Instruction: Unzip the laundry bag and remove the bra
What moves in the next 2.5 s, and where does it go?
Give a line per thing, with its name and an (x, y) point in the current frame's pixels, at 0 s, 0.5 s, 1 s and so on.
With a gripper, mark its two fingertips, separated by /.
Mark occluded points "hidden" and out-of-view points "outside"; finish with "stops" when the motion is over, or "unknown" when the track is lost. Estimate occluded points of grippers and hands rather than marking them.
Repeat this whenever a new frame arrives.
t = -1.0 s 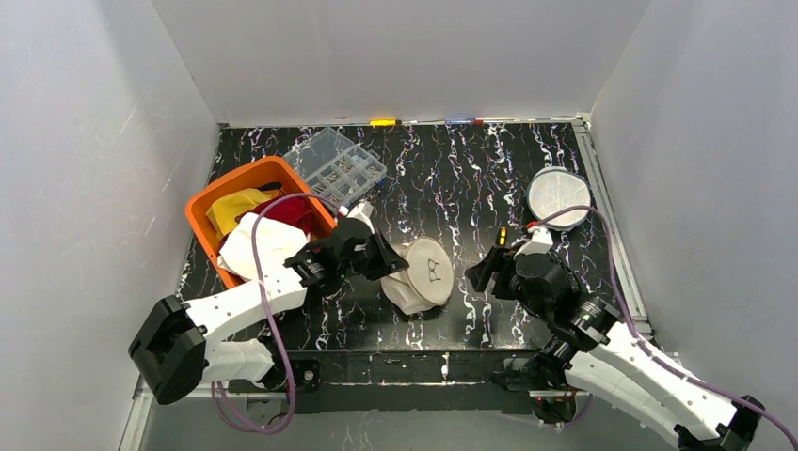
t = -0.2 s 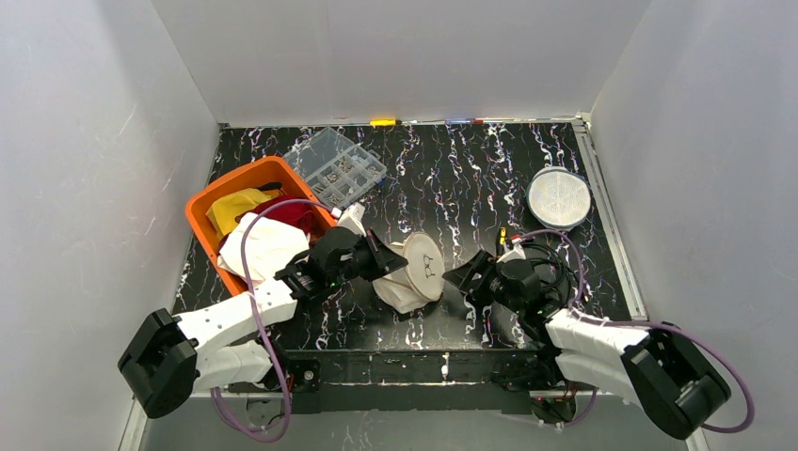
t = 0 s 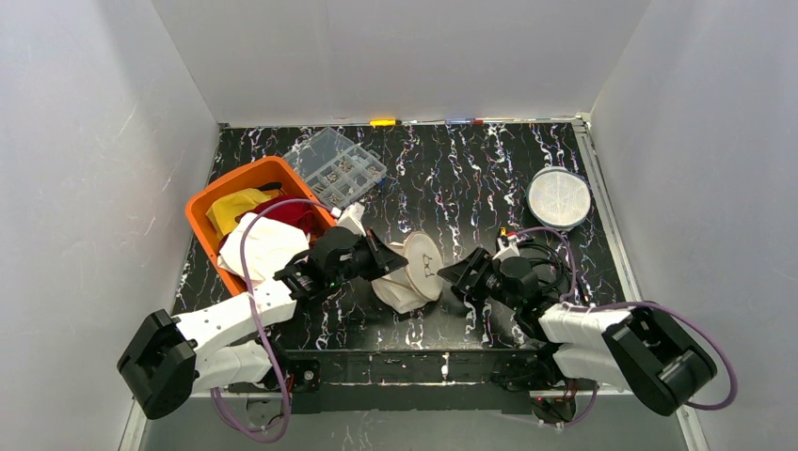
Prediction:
round beige mesh laundry bag: (409, 273) (412, 270) (420, 264) (432, 275) (418, 277) (415, 277)
robot's left gripper: (404, 261)/(405, 260) (403, 261)/(404, 261) (400, 259)/(401, 258) (398, 269)/(400, 269) (384, 274)/(385, 274) (368, 272)/(390, 272)
robot's right gripper: (439, 270)/(453, 279) (438, 276)/(440, 278) (455, 261)/(455, 261) (475, 279)/(475, 279) (468, 279)/(473, 280) (464, 273)/(487, 276)

